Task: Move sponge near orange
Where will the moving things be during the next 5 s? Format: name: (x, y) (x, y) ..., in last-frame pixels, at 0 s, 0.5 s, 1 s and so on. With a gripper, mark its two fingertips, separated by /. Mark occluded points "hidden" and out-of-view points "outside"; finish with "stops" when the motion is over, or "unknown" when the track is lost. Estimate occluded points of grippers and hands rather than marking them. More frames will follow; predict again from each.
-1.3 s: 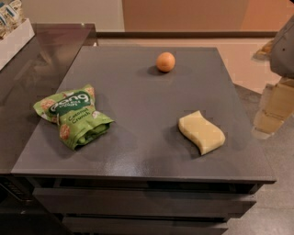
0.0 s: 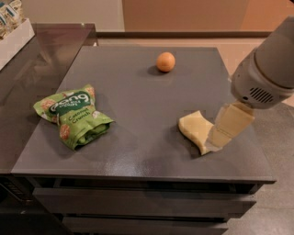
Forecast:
yellow sponge: (201, 132) (201, 132) (201, 132) (201, 132) (201, 132) (201, 132) (199, 121) (196, 104) (189, 88) (185, 77) (186, 73)
robot gripper: (211, 147)/(231, 82) (203, 151)/(226, 92) (194, 155)/(221, 102) (188, 158)/(217, 110) (188, 155)/(214, 117) (192, 147)/(209, 122) (193, 133)/(206, 112) (190, 115)/(203, 95) (184, 98)/(196, 80) (181, 86)/(191, 70) (181, 82)/(192, 67)

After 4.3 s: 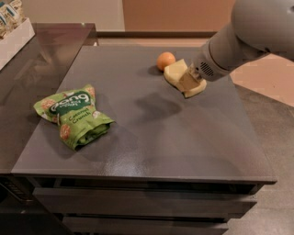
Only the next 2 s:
yellow sponge: (185, 78) (186, 75) (187, 71) (188, 74) (187, 75)
robot gripper: (181, 88)/(191, 72) (181, 83)/(192, 68) (182, 79)/(193, 64) (183, 82)/(195, 66) (180, 84)/(197, 66)

